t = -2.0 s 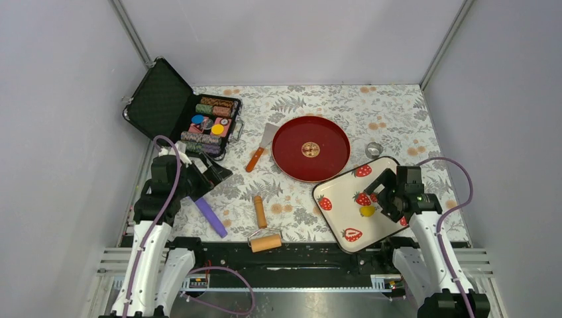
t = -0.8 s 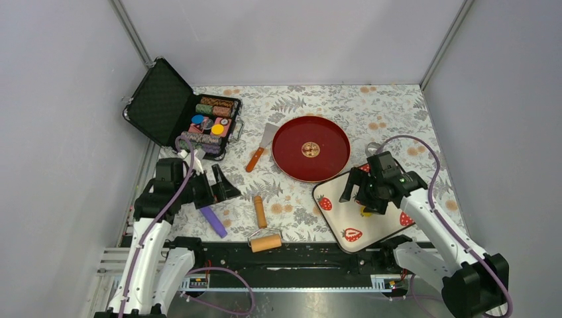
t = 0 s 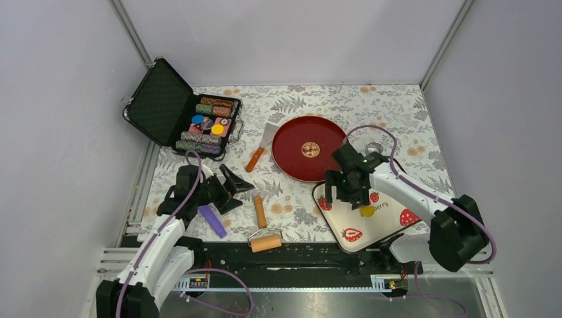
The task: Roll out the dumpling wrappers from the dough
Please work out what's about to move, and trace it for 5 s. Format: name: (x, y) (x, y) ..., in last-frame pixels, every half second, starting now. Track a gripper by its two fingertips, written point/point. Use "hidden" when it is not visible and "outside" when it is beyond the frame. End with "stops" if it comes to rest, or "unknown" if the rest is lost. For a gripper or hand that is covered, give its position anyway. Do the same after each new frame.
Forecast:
round red plate: (311, 148) (311, 148) (311, 148) (311, 148) (311, 147) (322, 131) (329, 121) stops
robot's left gripper: (242, 201)/(254, 186) (271, 190)/(285, 176) (267, 182)/(280, 169) (277, 185)/(289, 173) (293, 184)/(301, 173) (315, 157)/(321, 148) (307, 161)/(318, 150) (303, 202)/(313, 196) (316, 218)/(324, 214) (320, 218)/(325, 214) (325, 214)/(326, 214)
robot's right gripper: (327, 205)/(352, 207) (311, 220)/(334, 218) (290, 219)/(312, 216) (320, 195)/(343, 199) (337, 190)/(362, 196) (340, 192)/(366, 197) (339, 197)/(365, 202) (337, 200)/(361, 205) stops

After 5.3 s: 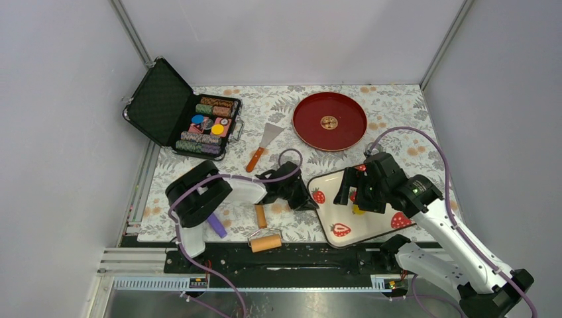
strawberry-print tray: (363, 203) (342, 199) (329, 200) stops
yellow dough: (359, 209) (334, 205) (319, 206) stops
wooden dough roller: (263, 227) (263, 227) (262, 227) (262, 227) (262, 227) (261, 227) (258, 225) (256, 209) (254, 209) (253, 208) (258, 207)
robot's left gripper: (317, 207)/(317, 206) (288, 195)/(289, 195) (278, 196)/(279, 195) (265, 180)/(278, 174) (237, 199)/(255, 193) (247, 220)/(265, 219) (256, 218)/(262, 218) (254, 197)/(265, 201) (248, 203)/(264, 208) (251, 207)/(258, 208) (251, 180)/(258, 183)
robot's right gripper: (335, 201)/(359, 206) (333, 201)/(358, 207) (332, 201)/(357, 206) (332, 201)/(357, 206) (328, 201)/(351, 206) (326, 203)/(349, 208) (326, 204)/(350, 209) (327, 205)/(350, 210) (327, 205)/(350, 210) (327, 205)/(350, 210) (323, 198)/(346, 203)

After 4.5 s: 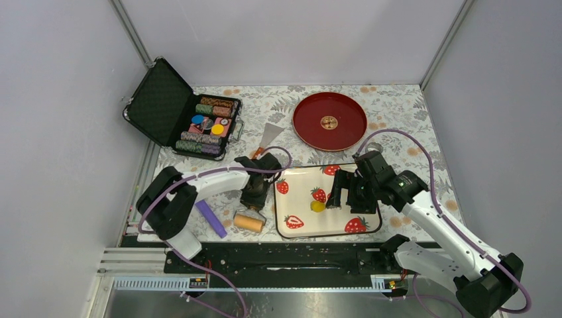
wooden dough roller: (253, 208) (258, 207) (266, 209) (275, 218) (279, 221) (281, 222) (284, 224) (286, 226) (289, 225) (300, 219) (315, 212)
robot's left gripper: (251, 207)/(258, 208) (251, 181)/(258, 183) (264, 203)/(268, 210) (277, 215)/(280, 223) (280, 216)/(283, 224) (280, 216)/(283, 224) (281, 220)/(284, 227) (282, 221)/(285, 229) (279, 201)/(296, 226) (270, 172)/(289, 177) (266, 201)/(281, 196)
robot's right gripper: (327, 205)/(350, 210) (323, 198)/(346, 203) (313, 194)/(330, 199) (296, 196)/(309, 203) (284, 206)/(295, 211) (284, 214)/(293, 218) (286, 217)/(293, 220) (288, 220)/(292, 222) (289, 221)/(294, 223) (305, 212)/(311, 213) (331, 198)/(338, 198)

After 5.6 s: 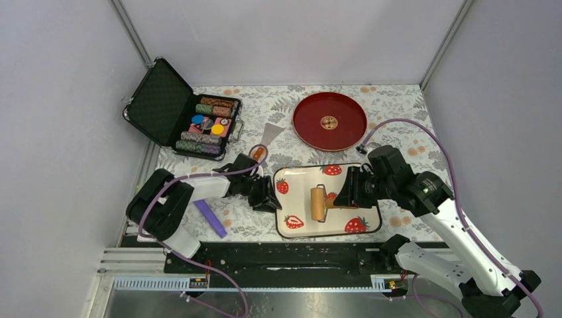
wooden dough roller: (334, 204) (334, 205) (325, 195) (320, 191) (320, 191) (319, 192) (317, 193) stops
robot's right gripper: (334, 202)/(342, 203) (334, 204)/(342, 204) (324, 193)/(332, 193) (318, 181)/(326, 181) (319, 185)/(327, 185) (318, 185)/(326, 185) (314, 188)/(322, 188) stops

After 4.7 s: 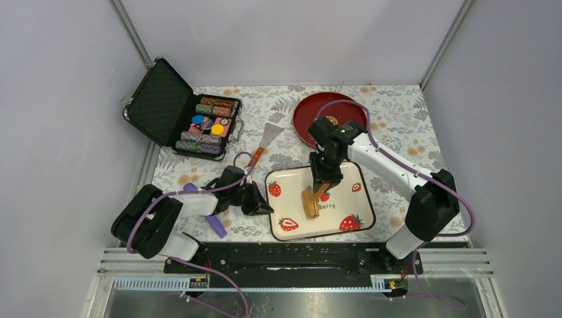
yellow dough: (313, 207) (313, 207) (314, 207) (314, 207) (314, 207) (313, 208) (311, 208) (309, 206) (307, 204) (305, 202) (305, 199)
robot's left gripper: (272, 211)/(273, 210) (272, 211)/(273, 210) (272, 211)/(273, 210) (272, 211)/(273, 210) (272, 211)/(273, 210) (272, 211)/(273, 210) (272, 211)/(273, 210) (272, 211)/(273, 210) (272, 211)/(273, 210) (269, 208)/(278, 203) (276, 190)/(287, 187)
robot's right gripper: (316, 191)/(324, 191) (317, 191)/(326, 190) (317, 190)/(325, 189) (316, 187)/(324, 186) (316, 189)/(324, 188) (319, 190)/(327, 191) (320, 192)/(328, 192) (337, 201)/(344, 199) (328, 194)/(335, 192) (315, 187)/(322, 185) (317, 185)/(324, 184)

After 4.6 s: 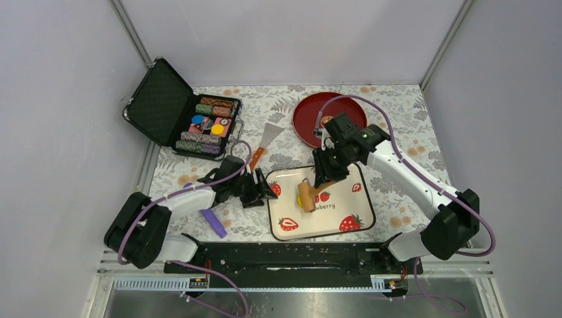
robot's left gripper: (265, 203)/(277, 196) (283, 195)/(292, 192) (292, 196)/(300, 194) (295, 199)/(301, 197) (295, 198)/(301, 196) (295, 193)/(301, 191) (297, 193)/(301, 192) (299, 194)/(303, 193) (300, 197)/(304, 196) (299, 198)/(303, 197) (273, 190)/(278, 188)

